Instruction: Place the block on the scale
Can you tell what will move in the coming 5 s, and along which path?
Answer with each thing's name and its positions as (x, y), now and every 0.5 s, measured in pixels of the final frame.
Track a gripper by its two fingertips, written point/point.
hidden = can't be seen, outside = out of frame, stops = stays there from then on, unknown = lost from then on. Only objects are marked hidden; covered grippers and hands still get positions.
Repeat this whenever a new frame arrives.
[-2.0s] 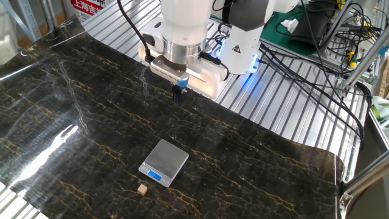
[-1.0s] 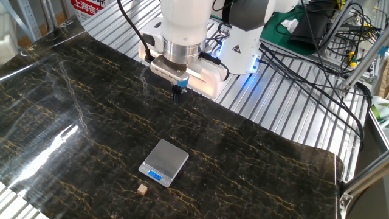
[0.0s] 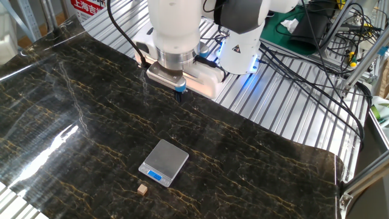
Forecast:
gripper: (180, 99)/(180, 99) (180, 100)/(180, 100) (177, 106)/(177, 106) (174, 114)/(174, 114) (173, 119)/(173, 119) (171, 124)/(171, 124) (168, 128)/(168, 128) stops

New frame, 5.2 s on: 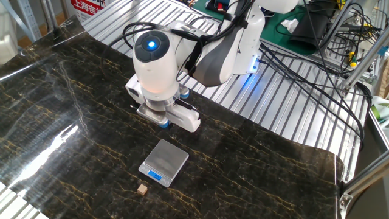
gripper: (169, 127)/(169, 127) (168, 127)/(168, 127) (167, 128)/(167, 128) (166, 128)/(166, 128) (167, 128)/(167, 128) (168, 130)/(168, 130) (169, 146)/(169, 146) (163, 164)/(163, 164) (157, 174)/(157, 174) (153, 175)/(153, 175) (153, 175)/(153, 175)

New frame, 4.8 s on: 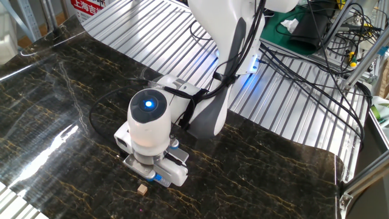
gripper: (153, 175)/(153, 175) (153, 174)/(153, 174) (152, 173)/(152, 173) (152, 173)/(152, 173) (145, 180)/(145, 180) (146, 187)/(146, 187) (145, 187)/(145, 187) (145, 187)/(145, 187) (145, 187)/(145, 187) (133, 180)/(157, 196) (131, 184)/(154, 200)

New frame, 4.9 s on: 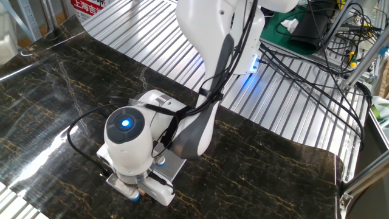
gripper: (131, 184)/(154, 200) (132, 184)/(155, 200) (135, 183)/(157, 200) (133, 183)/(156, 200) (133, 184)/(155, 200) (133, 184)/(155, 200) (133, 184)/(155, 200) (133, 184)/(155, 200) (133, 184)/(155, 200) (138, 188)/(149, 196) (145, 188)/(148, 191)

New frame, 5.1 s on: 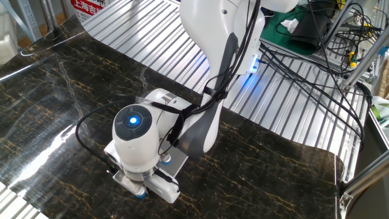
gripper: (145, 188)/(149, 191) (151, 177)/(155, 180) (158, 165)/(162, 168) (163, 163)/(167, 165) (163, 163)/(167, 165) (162, 163)/(166, 166) (162, 159)/(166, 161) stops

